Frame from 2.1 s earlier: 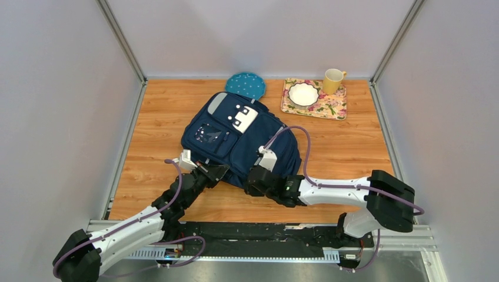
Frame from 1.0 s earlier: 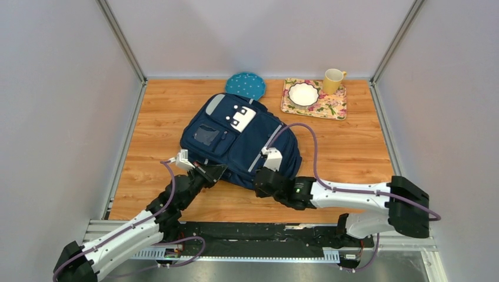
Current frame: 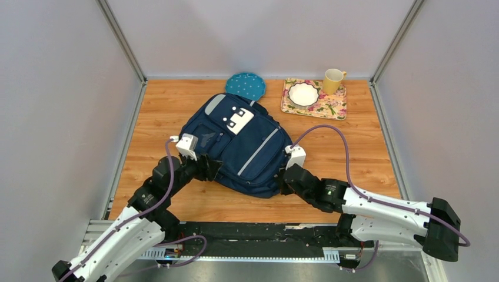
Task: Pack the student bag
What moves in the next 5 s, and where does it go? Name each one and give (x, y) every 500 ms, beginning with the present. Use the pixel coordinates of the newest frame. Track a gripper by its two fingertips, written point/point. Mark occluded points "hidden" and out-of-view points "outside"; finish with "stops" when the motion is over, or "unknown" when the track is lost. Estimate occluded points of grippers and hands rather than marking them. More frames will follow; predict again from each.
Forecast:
navy blue backpack: (236, 146) (236, 145) (236, 145) (237, 145) (236, 146) (231, 152) (229, 156) (228, 157) (228, 157) (226, 159) (223, 163)
robot's left gripper: (210, 158)/(223, 162) (252, 174)/(259, 193) (264, 174)/(268, 186) (266, 178)/(269, 187) (264, 182)/(264, 182) (245, 189)/(245, 189) (231, 190)/(235, 195) (258, 180)/(265, 193) (262, 179)/(266, 186) (258, 184)/(258, 184) (236, 196)/(236, 196)

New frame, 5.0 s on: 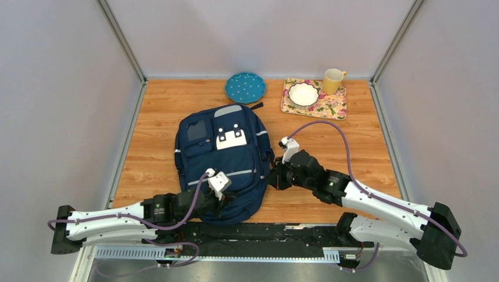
navy blue backpack: (223, 164) (221, 165) (221, 165) (221, 165) (219, 160) (214, 157) stops
robot's left gripper: (235, 196)/(235, 196) (228, 200)/(228, 200) (227, 200)/(227, 200) (227, 199)/(230, 202) (222, 187)/(234, 198) (200, 179)/(216, 184) (201, 179)/(218, 186) (203, 181)/(219, 188) (205, 181)/(221, 189) stops
robot's right gripper: (266, 178)/(266, 178) (260, 169)/(260, 169) (258, 154)/(258, 154) (258, 153)/(266, 151) (266, 168)/(278, 168) (255, 169)/(266, 173) (236, 157)/(246, 158) (238, 160)/(246, 158) (251, 159)/(258, 154) (246, 160)/(252, 154) (243, 156)/(243, 156)

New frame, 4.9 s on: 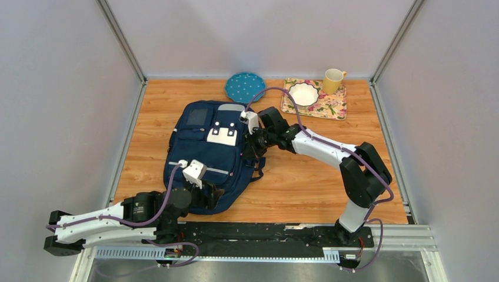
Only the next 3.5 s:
navy blue backpack: (213, 157) (215, 155) (217, 154) (218, 153) (218, 153) (220, 153) (236, 151) (247, 155)
robot's left gripper: (208, 181)/(224, 189) (203, 178)/(220, 187) (182, 158)/(203, 162) (183, 146)/(205, 152) (176, 130)/(196, 130) (171, 164)/(182, 155) (201, 161)/(214, 158) (198, 158)/(213, 157)
robot's right gripper: (243, 156)/(244, 155) (256, 141)/(267, 139) (240, 157)/(254, 157) (234, 157)/(250, 158) (237, 153)/(253, 154) (239, 153)/(256, 154) (255, 156)/(269, 159) (273, 153)/(292, 155)

